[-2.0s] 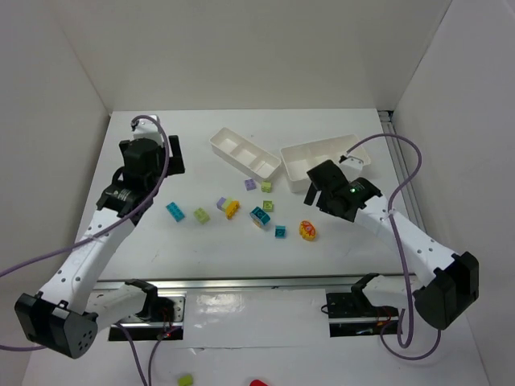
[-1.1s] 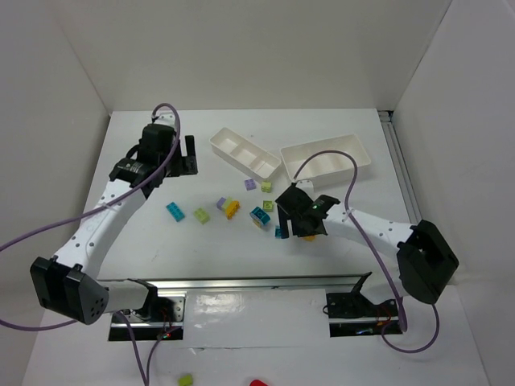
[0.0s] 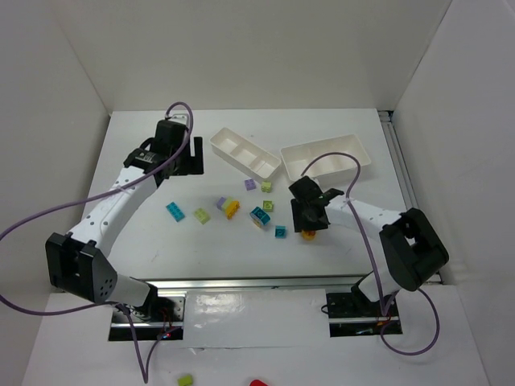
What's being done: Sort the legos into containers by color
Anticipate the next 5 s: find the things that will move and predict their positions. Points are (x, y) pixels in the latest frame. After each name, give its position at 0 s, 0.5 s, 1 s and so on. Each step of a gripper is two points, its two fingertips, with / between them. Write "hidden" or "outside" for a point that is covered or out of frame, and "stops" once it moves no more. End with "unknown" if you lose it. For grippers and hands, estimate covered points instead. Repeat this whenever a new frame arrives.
orange patterned oval lego: (307, 230) (304, 167) (305, 168) hidden (304, 173) (304, 173) (304, 173) hidden hidden hidden hidden
teal rounded lego: (260, 216) (260, 216) (260, 216) (260, 216) (260, 216) (261, 214) (262, 207) (278, 172) (272, 178) stops
small yellow lego: (258, 222) (258, 222) (258, 222) (258, 222) (258, 222) (258, 221) (259, 214) (269, 177) (263, 184) stops
robot's left gripper: (173, 167)/(199, 166) (168, 162)/(196, 161) (170, 162)/(198, 161) (170, 160)/(198, 159) (175, 162)/(202, 160) (175, 162)/(202, 160) (181, 162)/(207, 160) (230, 176)/(238, 178) (251, 187)/(251, 190) (258, 187)/(257, 191) (260, 189)/(259, 190)
robot's right gripper: (299, 230)/(314, 228) (295, 156)/(310, 157) (290, 154)/(315, 156) (270, 204)/(296, 200) (251, 222)/(272, 209) (256, 216)/(268, 209) (256, 208)/(264, 205) (276, 170)/(282, 168) (270, 174)/(275, 173) (267, 176)/(270, 175) (266, 177)/(269, 176)

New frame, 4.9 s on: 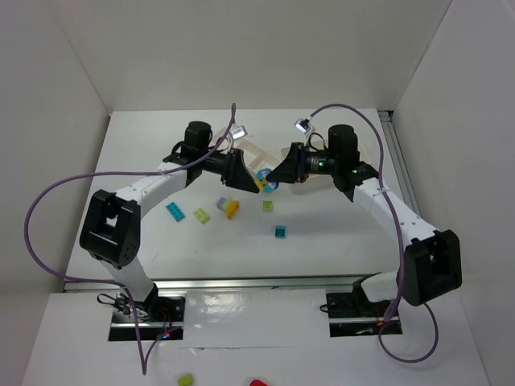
teal rounded lego: (268, 179) (273, 175) (285, 173) (306, 160) (326, 154) (328, 165) stops
small yellow lego: (258, 185) (264, 182) (268, 180) (279, 157) (294, 152) (300, 167) (301, 170) hidden hidden (301, 170) (301, 170)
robot's left gripper: (260, 189)/(260, 190) (264, 185)/(264, 186) (267, 185)/(267, 186) (277, 165)/(279, 165) (291, 157)/(295, 155) (290, 160)/(304, 156) (244, 142)/(252, 140) (192, 167)/(206, 162) (188, 172)/(201, 166) stops
robot's right gripper: (266, 177)/(269, 176) (272, 173)/(276, 172) (284, 171)/(288, 171) (303, 159)/(311, 161) (324, 147)/(332, 151) (324, 138)/(347, 148) (287, 156)/(310, 158) (271, 172)/(282, 171) (260, 207)/(283, 206) (261, 204)/(270, 204) (294, 165)/(303, 167)

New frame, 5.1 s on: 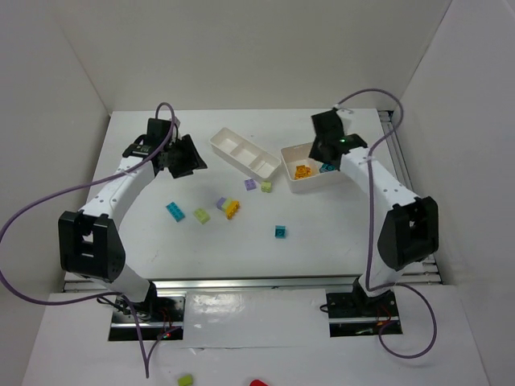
lime square lego: (266, 187) (266, 187) (266, 187) hidden (266, 187) hidden hidden (343, 152) stops
robot's left gripper: (192, 172)/(205, 166) (194, 171)/(207, 166) (193, 167)/(207, 162) (184, 166)/(198, 161) (183, 166)/(197, 161) (189, 166)/(203, 161) (222, 177)/(240, 176) (221, 172)/(239, 172) (199, 169)/(219, 166) (191, 166)/(210, 162) (189, 168)/(208, 164)
robot's right gripper: (316, 155)/(326, 158) (347, 145)/(364, 154) (280, 157)/(302, 159) (252, 197)/(275, 196) (262, 187)/(273, 188) (271, 168)/(281, 168) (348, 149)/(357, 153) (349, 142)/(363, 149) (259, 178)/(281, 174) (244, 198)/(259, 194) (244, 187)/(258, 184)

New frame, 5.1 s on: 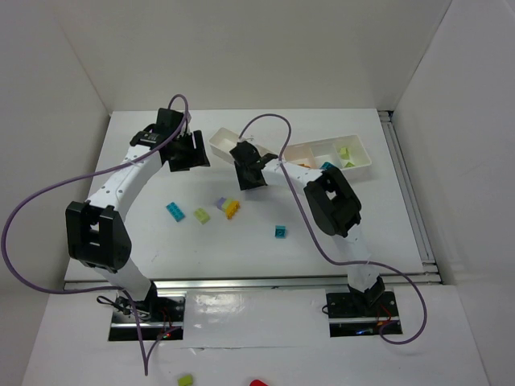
purple square lego: hidden hidden hidden (266, 168) (266, 168) (266, 167) hidden hidden (249, 164) (249, 164) hidden
narrow white divided tray: (245, 154) (245, 154) (245, 154) (246, 154) (246, 154) (245, 154) (236, 155) (221, 158) stops
robot's left gripper: (189, 168)/(208, 164) (188, 168)/(207, 164) (189, 168)/(207, 164) (190, 161)/(209, 157) (199, 153)/(218, 146) (204, 133)/(221, 127) (190, 162)/(207, 158) (150, 164)/(167, 157) (144, 151)/(162, 142) (146, 151)/(164, 142) (163, 155)/(180, 147)
robot's right gripper: (245, 186)/(255, 184) (246, 172)/(254, 170) (257, 156)/(266, 155) (254, 157)/(271, 156) (250, 155)/(272, 153) (257, 147)/(281, 146) (256, 154)/(280, 152) (216, 200)/(237, 188) (220, 208)/(233, 194) (217, 205)/(226, 195) (234, 192)/(246, 188)

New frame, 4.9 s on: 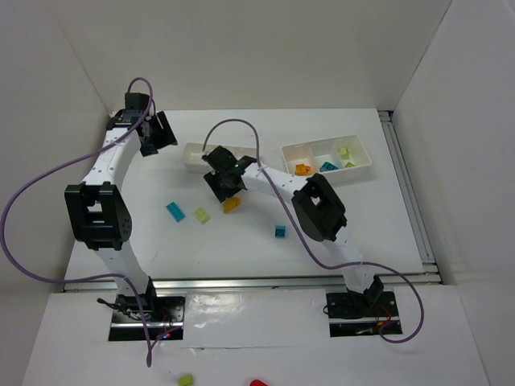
pale lime lego: (229, 199) (243, 200) (249, 201) (249, 203) (249, 203) (249, 203) (249, 203) (251, 202) (252, 193) stops
long yellow lego: (232, 204) (244, 207) (247, 207) (244, 209) (244, 209) (244, 209) (244, 209) (246, 208) (249, 200) stops
robot's left gripper: (158, 151)/(175, 143) (168, 157)/(185, 149) (168, 157)/(186, 149) (169, 159)/(186, 152) (183, 178)/(202, 172) (192, 182)/(211, 178) (191, 181)/(210, 178) (192, 181)/(211, 178) (226, 204)/(240, 196) (238, 201)/(247, 194) (242, 197)/(249, 193)
robot's right gripper: (222, 198)/(232, 191) (240, 196)/(258, 195) (240, 193)/(258, 191) (246, 195)/(251, 194) (242, 194)/(259, 193) (241, 188)/(258, 195) (244, 196)/(259, 202) (248, 196)/(257, 200) (249, 187)/(258, 190) (246, 184)/(255, 186) (244, 184)/(253, 187)

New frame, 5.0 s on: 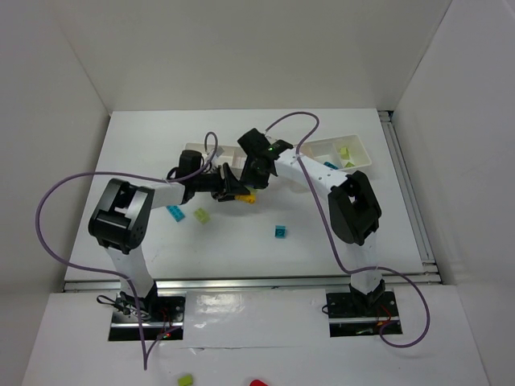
pale lime lego: (251, 191) (252, 190) (249, 193) (240, 200) (229, 191) (239, 194) (251, 197) (258, 198) (259, 198) (260, 199) (271, 192)
long yellow lego: (246, 198) (248, 196) (245, 198) (236, 206) (224, 196) (234, 198) (244, 201) (250, 204) stops
robot's left gripper: (243, 197)/(249, 192) (245, 194)/(249, 191) (242, 196)/(246, 193) (233, 204)/(238, 201) (219, 193)/(225, 190) (227, 194)/(233, 191) (241, 200)/(247, 198) (253, 202)/(254, 200) (254, 201)/(254, 199) (257, 203)/(257, 202) (255, 199)/(254, 198)
robot's right gripper: (244, 184)/(253, 187) (245, 182)/(254, 185) (245, 182)/(254, 185) (245, 162)/(254, 165) (234, 150)/(252, 155) (261, 164)/(279, 167) (288, 179)/(306, 183) (263, 192)/(276, 193) (259, 201)/(270, 201) (259, 201)/(263, 202) (280, 184)/(286, 186)

